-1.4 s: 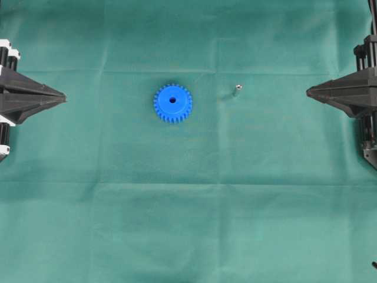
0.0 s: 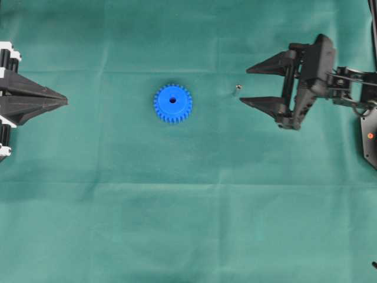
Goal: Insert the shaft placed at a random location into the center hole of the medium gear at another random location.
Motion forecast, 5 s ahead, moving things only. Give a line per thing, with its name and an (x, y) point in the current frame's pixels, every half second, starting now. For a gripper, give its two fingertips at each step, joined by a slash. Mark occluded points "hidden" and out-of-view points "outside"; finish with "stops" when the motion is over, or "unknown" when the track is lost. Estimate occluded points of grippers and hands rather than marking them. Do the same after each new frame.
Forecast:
small metal shaft: (237, 90) (237, 90) (237, 90) (237, 89) (241, 80) (236, 80) (194, 88) (173, 90) (173, 93) stops
robot's right gripper: (239, 100)/(245, 68) (230, 99)/(238, 70) (232, 90)/(235, 80) (233, 87)/(234, 83) (236, 76)/(237, 71) (231, 77)/(232, 71) (188, 85)/(189, 80) (166, 88)/(167, 83) (167, 92)/(167, 86) (167, 94)/(168, 89) (166, 89)/(166, 84)

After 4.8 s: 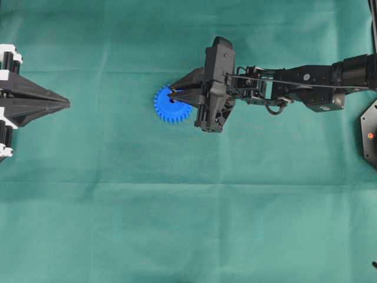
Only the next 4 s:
robot's right gripper: (167, 94)/(167, 89) (164, 88)/(165, 83) (163, 91)/(164, 86) (162, 92)/(163, 87) (161, 89)/(162, 83) (163, 92)/(164, 87) (163, 96)/(164, 91) (165, 100)/(166, 95) (166, 102)/(167, 96)

